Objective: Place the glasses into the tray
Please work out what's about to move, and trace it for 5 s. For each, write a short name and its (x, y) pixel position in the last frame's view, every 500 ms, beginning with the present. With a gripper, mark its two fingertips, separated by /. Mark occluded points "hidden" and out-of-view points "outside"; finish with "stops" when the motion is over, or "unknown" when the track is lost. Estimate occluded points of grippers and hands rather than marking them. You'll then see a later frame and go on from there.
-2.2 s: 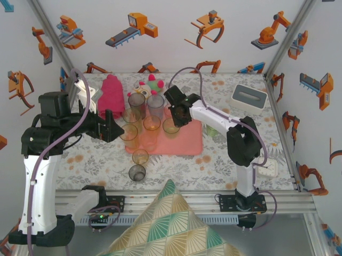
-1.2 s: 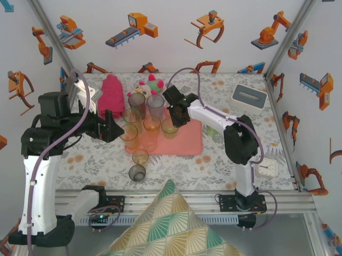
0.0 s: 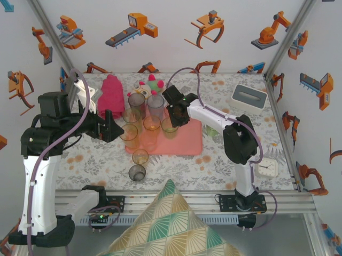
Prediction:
robot's left gripper: (106, 113)/(123, 120) (106, 113)/(123, 120) (106, 113)/(123, 120) (104, 113)/(122, 122) (102, 121)/(120, 129) (100, 127)/(118, 136) (99, 136)/(118, 147) (99, 131)/(117, 141) (97, 121)/(116, 127) stops
robot's right gripper: (174, 119)/(179, 118) (173, 118)/(179, 117) (175, 115)/(181, 114) (182, 115)/(189, 113) (201, 129)/(209, 129) (209, 136)/(218, 137) (217, 131)/(226, 133) (220, 126)/(230, 128) (225, 119)/(234, 122) (220, 115)/(228, 117) (220, 118)/(227, 120)

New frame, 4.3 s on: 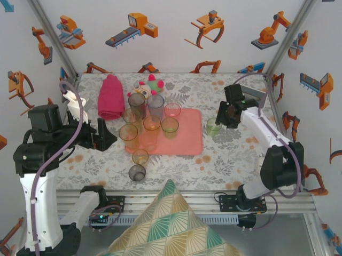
small light green glass: (214, 127) (214, 127) (214, 127) (215, 125) (215, 124) (212, 123) (194, 129) (182, 136) (175, 138) (171, 140) (170, 141)
robot's right gripper: (221, 117)/(230, 119) (221, 116)/(229, 118) (221, 118)/(226, 119) (222, 119)/(224, 120) (223, 119)/(224, 119) (223, 116)/(224, 116) (201, 120)/(202, 120) (187, 127)/(189, 127) (181, 129)/(183, 129) (176, 130)/(177, 130) (176, 131)/(177, 131)

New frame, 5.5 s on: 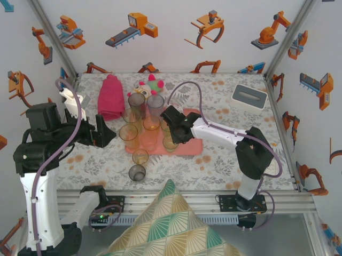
robot's left gripper: (94, 118)/(114, 123) (95, 118)/(114, 124) (95, 119)/(114, 124) (95, 119)/(114, 123) (95, 118)/(114, 123) (91, 116)/(111, 120) (86, 115)/(107, 117) stops
robot's right gripper: (176, 134)/(178, 133) (175, 135)/(177, 134) (173, 135)/(178, 134) (174, 134)/(180, 133) (178, 129)/(184, 128) (157, 144)/(164, 142) (144, 160)/(151, 157) (142, 163)/(149, 161) (139, 162)/(146, 160) (141, 164)/(146, 162) (143, 164)/(145, 163)

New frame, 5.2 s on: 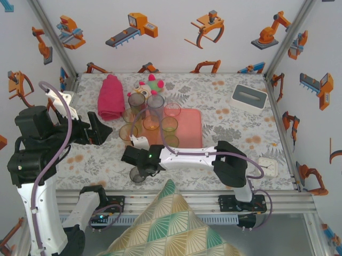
small dark grey glass: (138, 175) (140, 171) (159, 151) (188, 137) (197, 138) (195, 140) (192, 142) (190, 143) stops
robot's right gripper: (143, 164)/(145, 163) (144, 160)/(145, 159) (161, 142)/(162, 141) (202, 126)/(203, 126) (207, 130)/(209, 131) (203, 132)/(204, 132) (201, 133)/(202, 133) (198, 135)/(200, 135) (195, 137)/(197, 137) (195, 137)/(199, 137) (195, 135)/(201, 135)

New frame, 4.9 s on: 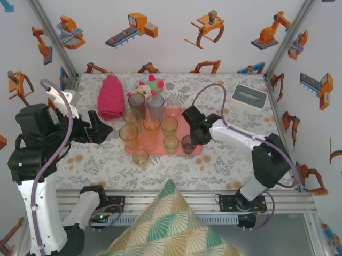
robot's right gripper: (195, 136)/(201, 135) (195, 132)/(201, 132) (179, 129)/(186, 127) (153, 145)/(160, 143) (149, 146)/(156, 144) (146, 147)/(153, 145) (144, 149)/(151, 148) (146, 150)/(152, 149) (148, 150)/(151, 150) stops

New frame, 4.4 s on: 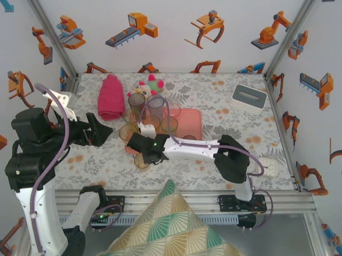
small amber glass: (142, 162) (142, 161) (142, 161) (159, 145) (185, 123) (192, 121) (192, 122) (190, 123) stops
robot's right gripper: (149, 150)/(150, 150) (149, 151)/(150, 151) (146, 150)/(147, 150) (160, 140)/(161, 140) (200, 110)/(201, 111) (204, 111)/(206, 111) (200, 112)/(201, 112) (199, 115)/(200, 115) (197, 117)/(200, 117) (196, 117)/(202, 117) (195, 107)/(202, 107)

